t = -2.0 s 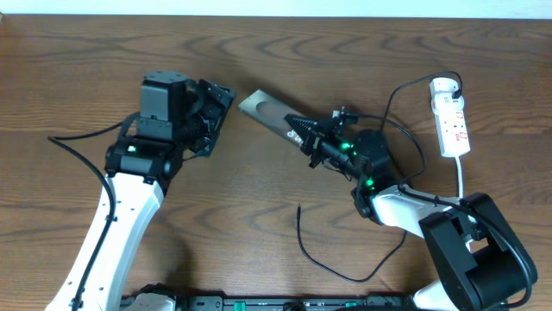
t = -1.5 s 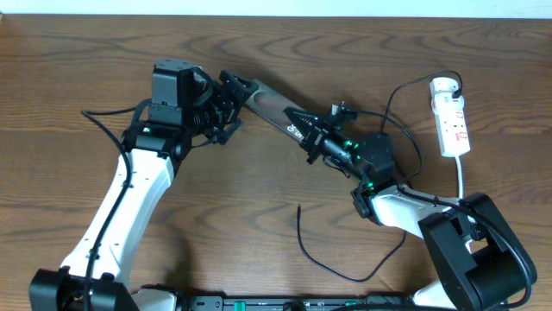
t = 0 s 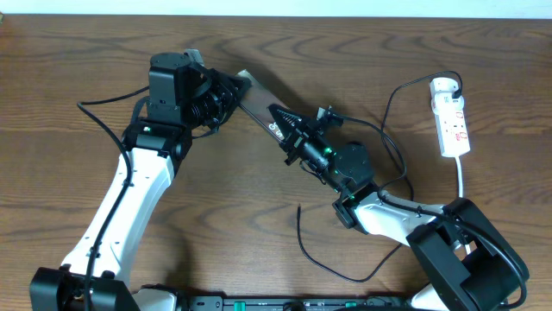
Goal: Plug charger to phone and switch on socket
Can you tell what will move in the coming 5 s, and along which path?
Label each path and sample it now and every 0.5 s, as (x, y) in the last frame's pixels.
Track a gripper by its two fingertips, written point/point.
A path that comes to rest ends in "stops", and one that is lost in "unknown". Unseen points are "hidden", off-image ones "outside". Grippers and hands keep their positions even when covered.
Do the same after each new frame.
Galaxy smartphone: (264, 107) (264, 107) (263, 106) (261, 107) (260, 108) (260, 107) (260, 106) (259, 107) (254, 104) (226, 94) (188, 93)
robot's left gripper: (245, 87)/(248, 82) (246, 84)/(247, 83) (246, 84)/(247, 83) (244, 86)/(247, 81) (246, 83)/(246, 82) (246, 83)/(247, 82) (246, 82)/(246, 80) (246, 83)/(246, 82) (244, 84)/(244, 82) (205, 63)/(205, 62) (172, 60)/(171, 59)
robot's right gripper: (270, 109)/(270, 109) (270, 108)/(270, 108) (270, 109)/(269, 109) (268, 110)/(268, 110) (266, 110)/(266, 110) (267, 109)/(266, 109) (267, 108)/(266, 109) (268, 106)/(263, 112) (275, 92)/(256, 120) (270, 98)/(255, 128) (290, 100)/(291, 123)

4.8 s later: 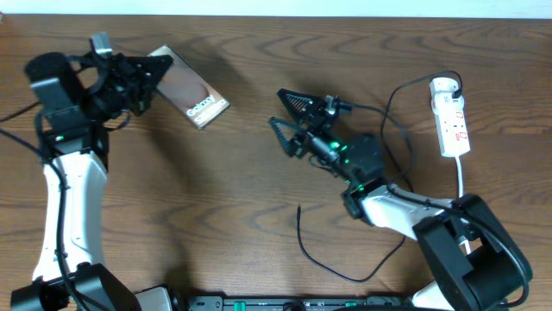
Galaxy smartphone: (188, 87) (189, 104) (196, 107) (203, 108) stops
robot's left gripper: (170, 60)/(170, 59) (184, 71)/(183, 70) (194, 74)/(194, 74) (200, 76)/(200, 75) stops
robot's right gripper: (281, 93)/(274, 118) (287, 120)/(305, 143) (287, 156)/(327, 159) (289, 197)/(325, 197) (291, 217)/(314, 219) (293, 219)/(311, 221) (300, 219)/(304, 220) (303, 227)/(303, 227) (314, 253)/(314, 253) (304, 258)/(304, 258) (294, 202)/(294, 202)

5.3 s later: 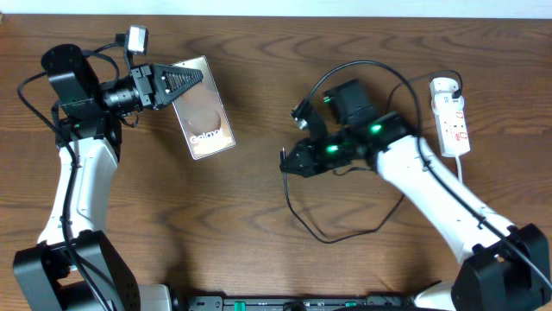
Galaxy smartphone: (203, 108) (207, 109) (217, 112) (222, 112) (222, 110) (221, 107) (220, 105) (220, 106) (218, 103) (211, 97) (207, 94)
black charger cable: (403, 195) (400, 197) (387, 200) (376, 199) (370, 196) stops
robot's left gripper: (200, 75)/(200, 75) (202, 76)/(202, 76) (224, 81)/(224, 81) (226, 82)/(226, 82) (226, 80)/(226, 80) (224, 75)/(224, 76) (223, 74)/(224, 74) (224, 75)/(224, 75) (223, 74)/(224, 74) (207, 63)/(207, 63) (206, 63)/(207, 63)
robot's right gripper: (283, 168)/(283, 168) (284, 179)/(284, 179) (259, 187)/(259, 187) (242, 185)/(242, 185) (238, 176)/(238, 176) (239, 173)/(239, 173) (239, 173)/(239, 173) (239, 173)/(239, 173) (239, 171)/(239, 171) stops

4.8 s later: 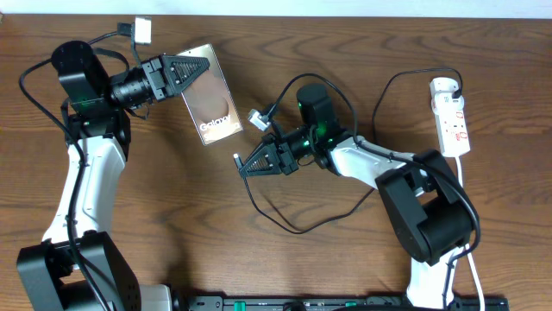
Galaxy smartphone: (207, 94) (207, 94) (207, 94) (211, 96) (216, 99) (217, 104) (210, 95) (210, 97) (215, 98) stops
robot's left gripper: (206, 63)/(206, 63) (207, 63)/(207, 63) (207, 63)/(207, 63) (217, 66)/(217, 66) (217, 67)/(217, 67) (218, 73)/(218, 73) (209, 64)/(209, 64) (209, 66)/(210, 66) (212, 67)/(212, 67) (218, 67)/(218, 67) (218, 68)/(218, 68)

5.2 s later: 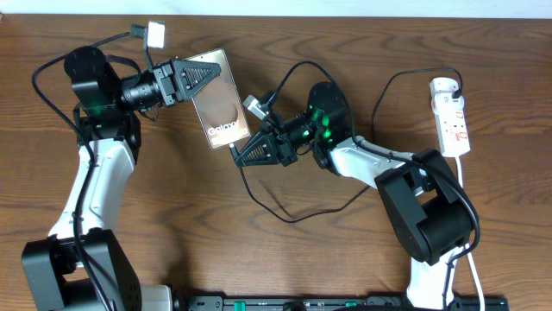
Galaxy smartphone: (217, 98) (217, 98) (216, 98) (218, 95) (220, 91) (219, 85) (218, 77) (217, 72) (217, 69) (217, 66) (194, 59)
black charger cable: (365, 190) (365, 190) (365, 190) (365, 189) (367, 189) (369, 188) (372, 185) (373, 184) stops
robot's left gripper: (218, 68)/(218, 68) (218, 69)/(218, 69) (218, 67)/(218, 68) (219, 65)/(219, 65) (224, 61)/(224, 62) (220, 54)/(221, 54) (215, 42)/(215, 42) (215, 42)/(215, 42) (215, 37)/(215, 37) (214, 36)/(215, 36) (199, 29)/(199, 29)
robot's right gripper: (238, 162)/(238, 162) (238, 161)/(238, 161) (238, 159)/(238, 159) (239, 155)/(239, 155) (241, 151)/(241, 151) (243, 142)/(243, 142) (249, 128)/(249, 128) (249, 127)/(249, 127) (246, 125)/(246, 125) stops

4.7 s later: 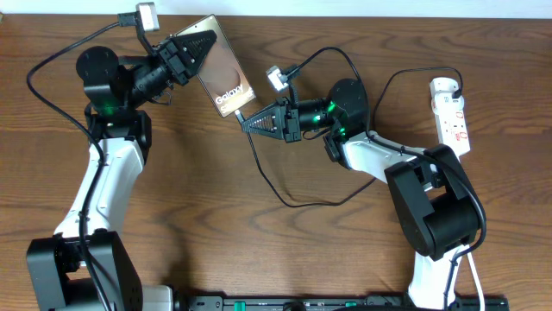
Galaxy smartphone: (217, 66) (179, 54) (180, 67) (182, 70) (183, 73) stops
black charger cable: (370, 182) (373, 180) (386, 180) (405, 182) (414, 181) (416, 181) (417, 184) (418, 188) stops
robot's left gripper: (214, 35)/(214, 35) (169, 24)/(169, 24) (172, 35)/(172, 35) (175, 38)/(175, 38) (177, 41)/(177, 41) stops
robot's right gripper: (243, 125)/(243, 125) (251, 120)/(251, 120) (269, 135)/(269, 135) (296, 158)/(296, 158) (328, 168)/(328, 168) (333, 182)/(333, 182) (331, 189)/(332, 189) (337, 209)/(337, 209) (336, 216)/(336, 216) (335, 217)/(335, 217) (337, 222)/(337, 222)

